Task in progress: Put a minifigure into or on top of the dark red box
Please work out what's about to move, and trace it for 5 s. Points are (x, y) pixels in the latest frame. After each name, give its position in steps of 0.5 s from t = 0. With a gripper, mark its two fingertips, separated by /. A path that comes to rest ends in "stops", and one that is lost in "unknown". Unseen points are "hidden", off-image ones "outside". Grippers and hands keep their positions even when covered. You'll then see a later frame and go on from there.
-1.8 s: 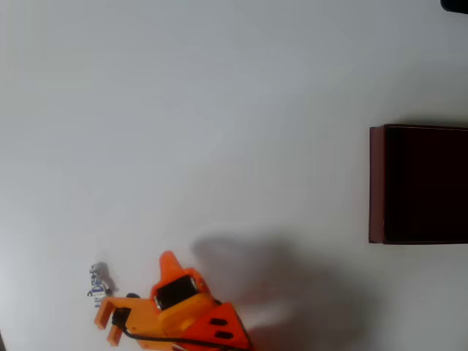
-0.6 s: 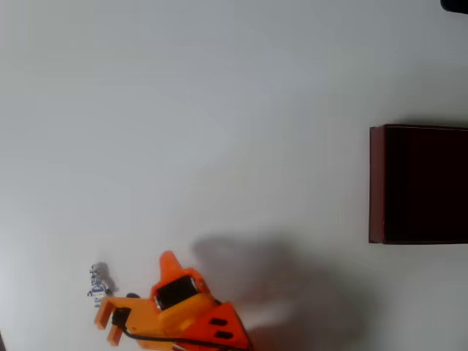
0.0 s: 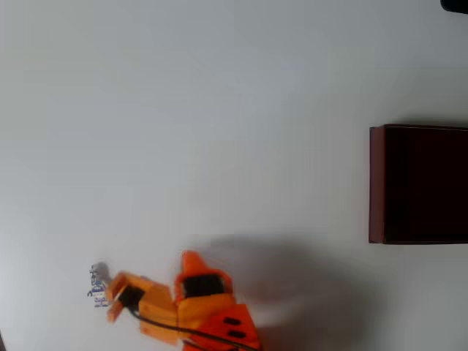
white and blue minifigure: (99, 286) (99, 286) (99, 286) (99, 286) (97, 282) (95, 277) (90, 270) (86, 263) hidden hidden hidden
gripper: (185, 255)/(185, 255) (191, 288)/(213, 279) (134, 334)/(157, 333) (88, 320)/(113, 320) (81, 309)/(105, 307) (80, 302)/(104, 299) (70, 290)/(94, 286) (64, 282)/(84, 279) (64, 283)/(74, 282) (72, 269)/(93, 276) (38, 267)/(59, 280)

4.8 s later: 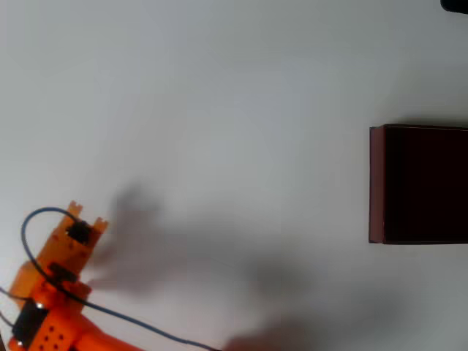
white and blue minifigure: hidden hidden (75, 250) hidden hidden (70, 248) (67, 241) (73, 234) (97, 230) (114, 231) (114, 231)
gripper: (55, 271)/(75, 282) (31, 255)/(53, 268) (52, 250)/(73, 263) (74, 261)/(95, 275) (58, 259)/(79, 273) (45, 251)/(67, 265) (35, 241)/(56, 253) (37, 214)/(57, 226) (65, 216)/(83, 228) (66, 266)/(86, 279) (83, 261)/(102, 261)

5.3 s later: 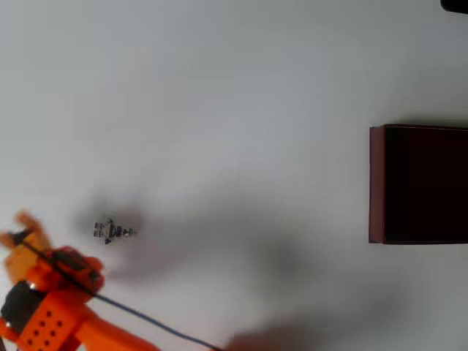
gripper: (80, 284)/(94, 270) (53, 275)/(56, 252) (59, 260)/(55, 234) (88, 240)/(87, 215) (110, 248)/(109, 225) (107, 243)/(107, 232) (116, 257)/(116, 250) (195, 243)/(198, 235) (354, 187)/(361, 181) (410, 182)/(417, 176) (392, 198)/(405, 187)

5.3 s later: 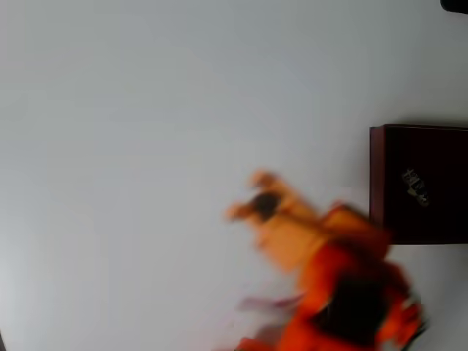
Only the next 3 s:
gripper: (329, 230)/(333, 224) (209, 254)/(209, 254) (186, 275)/(186, 275) (172, 279)/(172, 279) (165, 280)/(165, 280) stops

